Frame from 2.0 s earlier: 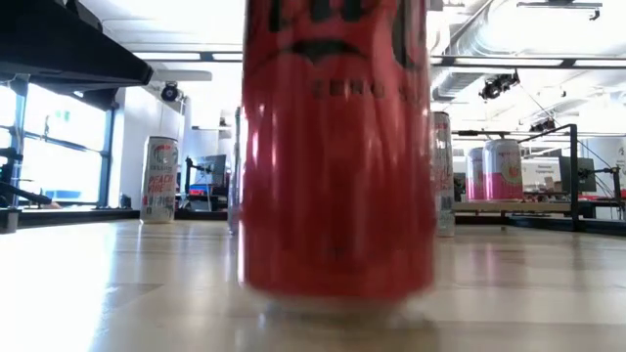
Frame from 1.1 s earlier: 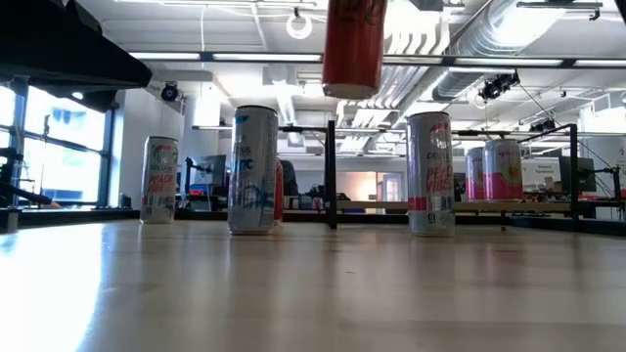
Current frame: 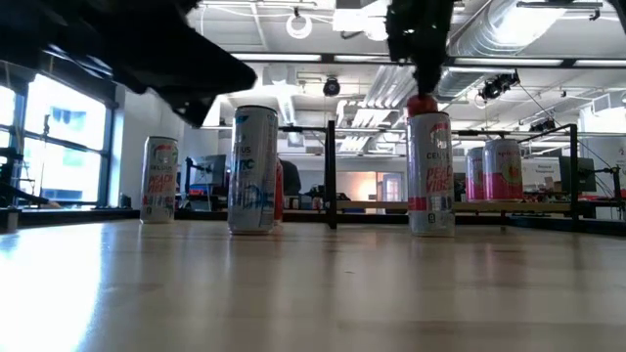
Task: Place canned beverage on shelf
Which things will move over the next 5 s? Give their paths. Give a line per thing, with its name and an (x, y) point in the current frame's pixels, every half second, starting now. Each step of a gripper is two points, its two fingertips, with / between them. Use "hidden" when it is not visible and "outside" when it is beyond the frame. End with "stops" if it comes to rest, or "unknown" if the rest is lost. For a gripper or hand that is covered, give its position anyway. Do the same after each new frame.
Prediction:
red Coca-Cola Zero can: (424, 128) hidden (444, 173) stops
robot's left gripper: (255, 80)/(255, 80) (291, 102)/(291, 102) (293, 98)/(293, 98) (294, 96)/(294, 96) (294, 96)/(294, 96) (293, 97)/(293, 97) (292, 97)/(292, 97) stops
robot's right gripper: (420, 100)/(421, 107) (438, 132)/(437, 135) (442, 149)/(441, 151) (445, 150)/(446, 151) (444, 146)/(445, 147) (442, 132)/(441, 131) (463, 138)/(463, 138) (457, 141)/(457, 141) (458, 149)/(458, 149) stops

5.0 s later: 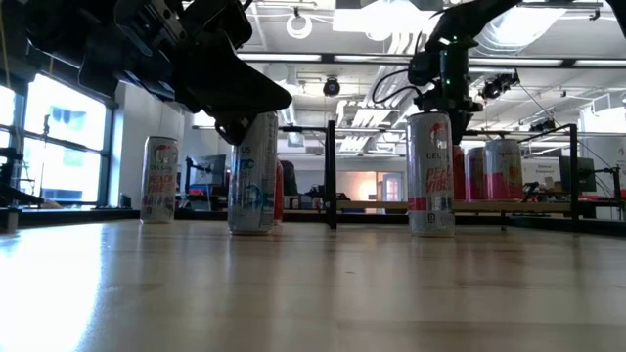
robot's left gripper: (290, 101)/(290, 101) (290, 101)/(290, 101) (288, 100)/(288, 100) (267, 75)/(267, 75) (249, 57)/(249, 57) (269, 114)/(276, 109) (250, 148)/(273, 144) (257, 151)/(282, 145) (254, 161)/(278, 156) (251, 163)/(276, 159) (254, 169)/(278, 164)
robot's right gripper: (455, 147)/(455, 147) (455, 148)/(455, 148) (443, 125)/(443, 125) (420, 111)/(420, 111) (419, 70)/(419, 70) (427, 64)/(427, 64) stops

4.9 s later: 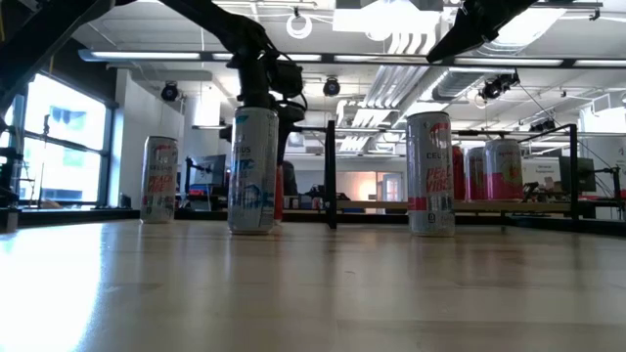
red Coca-Cola Zero can: (266, 193) (265, 193) (269, 167) (272, 142) (280, 111) (291, 76) (301, 41) (339, 101) (349, 156) (349, 171) (347, 172)
robot's left gripper: (252, 169)/(277, 165) (253, 168)/(271, 166) (257, 164)/(264, 164) (268, 124)/(272, 123) (265, 80)/(264, 73) (294, 38)/(287, 23) (313, 12)/outside (353, 46)/(342, 25) (367, 116)/(354, 101) (360, 114)/(347, 96) (352, 110)/(337, 94)
robot's right gripper: (427, 61)/(427, 61) (427, 61)/(427, 61) (427, 61)/(427, 61) (427, 62)/(427, 62) (431, 65)/(431, 65) (431, 63)/(431, 63) (436, 54)/(436, 54) (437, 52)/(437, 52) stops

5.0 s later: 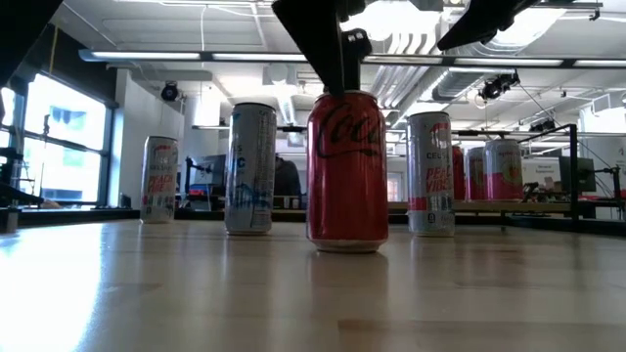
red Coca-Cola Zero can: (347, 172) (347, 172) (348, 172) (350, 172) (352, 172) (356, 173) (360, 174) (362, 175) (363, 175) (362, 170) (372, 92)
robot's left gripper: (352, 110)/(337, 94) (339, 45)/(332, 13) (281, 66)/(280, 9) (312, 112)/(312, 110) (321, 131)/(321, 131) (324, 127)/(324, 127) (303, 137)/(303, 137) (291, 139)/(291, 139) (292, 137)/(292, 137) (295, 131)/(295, 131) (300, 117)/(300, 117)
robot's right gripper: (438, 48)/(438, 48) (440, 46)/(440, 46) (436, 47)/(436, 47) (434, 42)/(434, 42) (435, 30)/(435, 30) (418, 44)/(411, 54) (392, 65)/(372, 89) (367, 91)/(350, 112) (365, 103)/(349, 124) (375, 144)/(360, 156) (385, 73)/(368, 96)

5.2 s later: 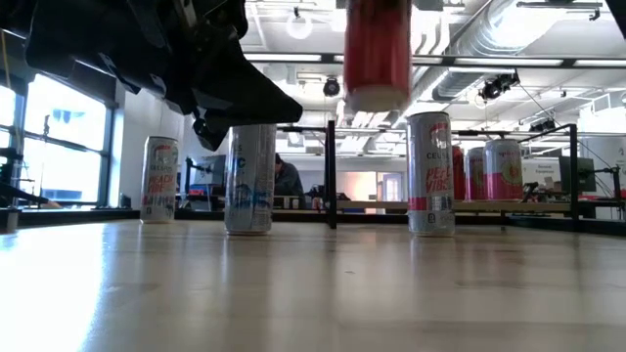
red Coca-Cola Zero can: (379, 42) (391, 30) (449, 114) (471, 159) (473, 167) (472, 168) (472, 168) (472, 168) (469, 169) stops
robot's left gripper: (300, 115)/(300, 115) (296, 110)/(296, 110) (297, 110)/(297, 110) (298, 111)/(298, 111) (299, 111)/(299, 111) (299, 111)/(299, 111) (299, 111)/(299, 111) (300, 112)/(300, 112) (300, 112)/(300, 112) (304, 89)/(304, 89) (300, 62)/(300, 62)
robot's right gripper: (388, 14)/(372, 44) (398, 7)/(393, 26) (465, 104)/(459, 110) (467, 149)/(461, 152) (468, 155)/(464, 154) (454, 143)/(452, 142) (481, 120)/(482, 122) (490, 164)/(490, 164) (477, 164)/(477, 164) (468, 123)/(468, 123) (449, 83)/(448, 84)

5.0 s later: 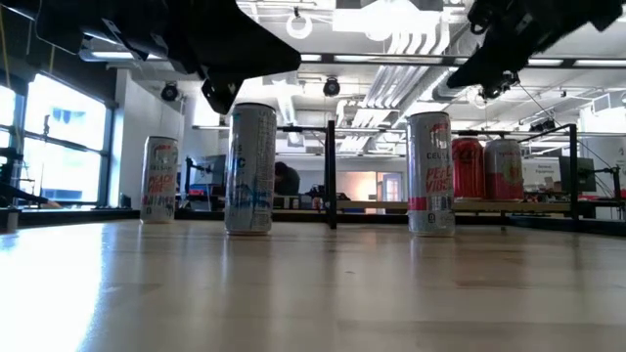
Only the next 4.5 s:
white Celsius Peach Vibe can: (430, 174) (430, 174) (430, 174) (427, 169) (424, 164) (411, 123) (415, 140) (417, 153) (420, 167) (420, 167)
robot's left gripper: (300, 62)/(300, 62) (297, 73)/(297, 73) (296, 76)/(296, 76) (296, 76)/(296, 76) (295, 77)/(295, 77) stops
robot's right gripper: (449, 83)/(448, 84) (439, 87)/(428, 107) (428, 113)/(414, 127) (415, 132)/(407, 140) (407, 124)/(403, 131) (394, 69)/(395, 76) (399, 105)/(401, 108) (402, 118)/(405, 122) (404, 135)/(408, 138) (404, 136)/(408, 138)

